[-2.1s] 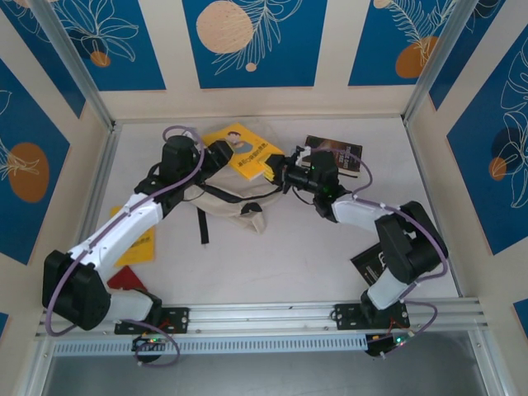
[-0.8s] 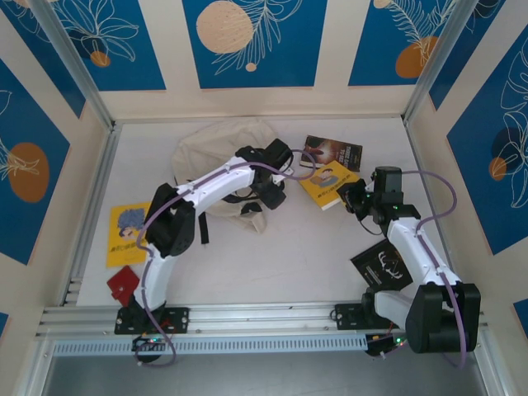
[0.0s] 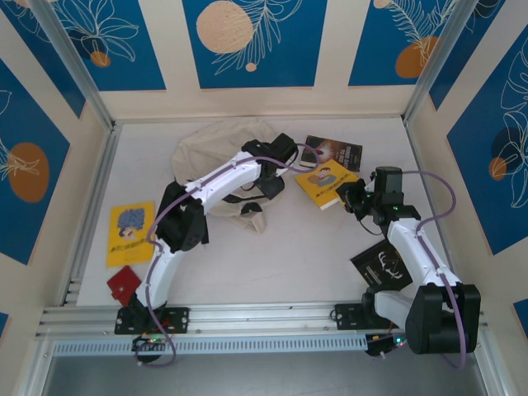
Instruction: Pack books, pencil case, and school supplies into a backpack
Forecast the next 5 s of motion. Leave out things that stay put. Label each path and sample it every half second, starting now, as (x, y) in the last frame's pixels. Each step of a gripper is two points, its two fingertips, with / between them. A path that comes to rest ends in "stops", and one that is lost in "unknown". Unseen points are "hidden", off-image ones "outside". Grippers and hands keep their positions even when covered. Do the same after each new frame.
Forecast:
yellow book with reading boy cover: (328, 184) (328, 184) (328, 184) (327, 184) (327, 184) (319, 178) (279, 178) (257, 158) (243, 155) (245, 158) (250, 160)
beige backpack: (230, 170) (230, 170) (230, 170) (230, 170) (229, 170) (239, 171) (243, 172) (248, 172) stops
robot's left gripper: (259, 174)/(272, 189) (263, 183)/(274, 195) (260, 174)/(272, 186) (250, 179)/(260, 191) (245, 180)/(246, 181) (246, 143)/(247, 143) (251, 137)/(252, 137) (252, 133)/(253, 133) (253, 131)/(254, 131) (253, 132)/(253, 132) (248, 155)/(257, 158)
robot's right gripper: (344, 189)/(345, 192) (344, 189)/(345, 192) (344, 189)/(345, 192) (343, 189)/(345, 192) (343, 189)/(344, 193) (340, 184)/(341, 187) (298, 185)/(300, 188) (271, 161)/(273, 164) (259, 153)/(261, 156) (261, 158)/(267, 168) (298, 184)/(309, 197)

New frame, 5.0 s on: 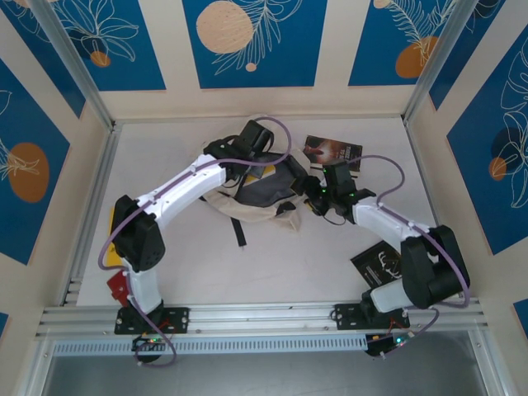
yellow book with blue illustration: (131, 234) (131, 234) (131, 234) (137, 232) (146, 229) (159, 227) (173, 225) (185, 223) (185, 222) (188, 220) (193, 215)
robot's left gripper: (248, 155)/(257, 159) (184, 181)/(213, 179) (137, 224)/(162, 208) (146, 230)/(170, 213) (157, 223)/(177, 205) (200, 215)/(221, 201) (161, 217)/(183, 200) (159, 240)/(175, 224) (164, 241)/(178, 227) (172, 237)/(183, 225) (182, 219)/(189, 205)
robot's right gripper: (299, 184)/(310, 197) (304, 173)/(323, 187) (295, 170)/(316, 183) (294, 172)/(315, 185) (295, 173)/(315, 186) (290, 176)/(311, 188) (229, 190)/(247, 191) (200, 210)/(209, 209) (205, 217)/(213, 216) (208, 214)/(215, 214) (214, 209)/(221, 209)

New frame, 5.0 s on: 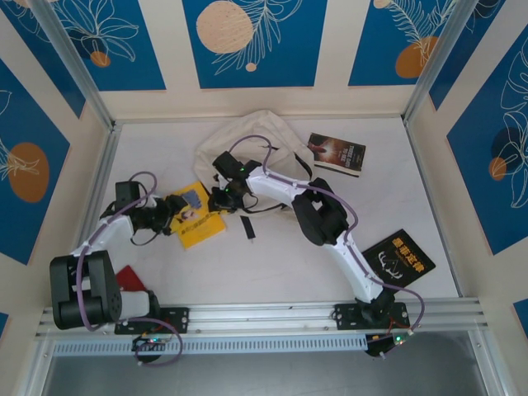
yellow book with blue illustration: (193, 215) (191, 217) (191, 217) (194, 214) (196, 211) (195, 207) (187, 196) (175, 169) (180, 141) (182, 139) (185, 139)
robot's left gripper: (182, 219)/(189, 206) (169, 225)/(182, 209) (171, 233)/(184, 218) (174, 231)/(186, 218) (185, 219)/(194, 207) (190, 216)/(196, 208) (181, 209)/(184, 207) (175, 179)/(176, 177) (185, 152)/(186, 149) (188, 150)/(188, 147) (189, 151)/(191, 146)
robot's right gripper: (214, 208)/(221, 209) (213, 212)/(218, 213) (214, 212)/(218, 212) (214, 212)/(218, 212) (220, 206)/(224, 207) (217, 207)/(222, 208) (215, 197)/(232, 202) (225, 168)/(240, 185) (207, 147)/(213, 171) (208, 143)/(209, 159) (214, 146)/(214, 149)

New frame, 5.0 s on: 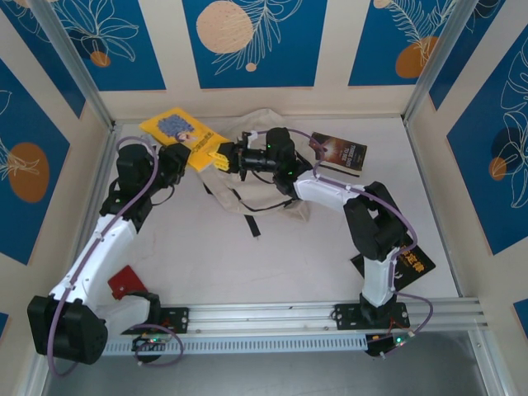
yellow book with blue illustration: (185, 139) (244, 138) (310, 151) (351, 165) (351, 169) (349, 170) (337, 172) (304, 177) (277, 178) (259, 175) (250, 175)
beige backpack: (257, 163) (257, 163) (257, 163) (257, 163) (257, 163) (257, 163) (258, 163) (260, 168) (261, 173) (259, 178) (256, 178)
robot's left gripper: (189, 151)/(191, 146) (187, 173)/(204, 156) (240, 180)/(265, 180) (282, 178)/(301, 185) (277, 183)/(293, 188) (281, 177)/(283, 178) (272, 152)/(272, 152) (272, 145)/(272, 145) (261, 146)/(261, 146) (258, 148)/(259, 148) (252, 149)/(253, 149)
robot's right gripper: (213, 146)/(213, 149) (260, 145)/(261, 147) (335, 153)/(337, 156) (362, 179)/(364, 182) (362, 181)/(364, 184) (360, 182)/(362, 184) (349, 184)/(351, 187) (315, 192)/(317, 194) (290, 184)/(292, 186) (270, 177)/(272, 179) (257, 171)/(262, 180)

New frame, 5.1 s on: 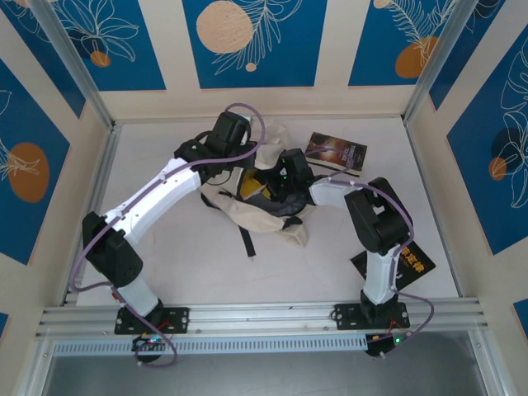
yellow book with blue illustration: (248, 175) (252, 178) (222, 184) hidden hidden hidden hidden hidden hidden hidden hidden
beige backpack: (256, 178) (250, 179) (227, 192) (224, 195) stops
dark Three Days to See book: (336, 153) (336, 153) (336, 153) (335, 154) (331, 161) (323, 185) (319, 208) (320, 207) (318, 211) (314, 220) (313, 224)
robot's left gripper: (248, 148)/(248, 148) (229, 153)/(229, 153) (197, 164)/(205, 163) (190, 176)/(220, 172) (190, 178)/(220, 174) (194, 180)/(223, 175) (206, 182)/(234, 178) (224, 186)/(250, 184) (234, 184)/(259, 182) (259, 185)/(279, 184) (291, 201)/(306, 203)
robot's right gripper: (258, 175)/(265, 186) (273, 189)/(284, 199) (296, 168)/(309, 179) (316, 141)/(328, 152) (310, 146)/(322, 156) (303, 190)/(316, 197) (320, 212)/(335, 220) (337, 197)/(350, 206) (306, 201)/(317, 206) (302, 228)/(311, 231) (336, 213)/(348, 223)

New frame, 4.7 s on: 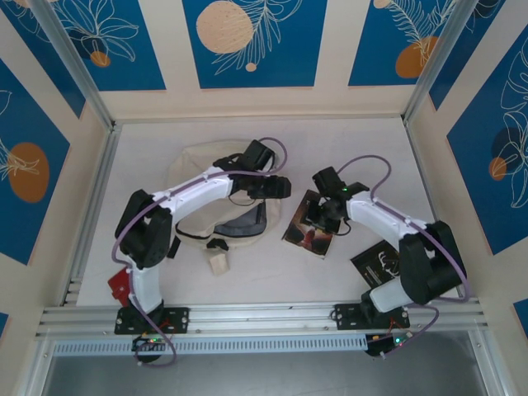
dark Three Days to See book: (313, 224) (313, 224) (313, 224) (312, 223) (313, 220) (305, 214) (288, 212) stops
robot's left gripper: (272, 192)/(289, 192) (293, 207)/(307, 209) (291, 213)/(306, 216) (294, 216)/(308, 218) (297, 215)/(307, 215) (304, 206)/(312, 206) (274, 199)/(286, 199) (260, 213)/(275, 214) (266, 217)/(278, 217) (271, 213)/(280, 212) (274, 216)/(278, 216)
robot's right gripper: (311, 220)/(322, 225) (338, 219)/(349, 227) (335, 223)/(343, 229) (334, 222)/(342, 228) (333, 223)/(340, 228) (314, 213)/(320, 218) (308, 210)/(313, 214) stops

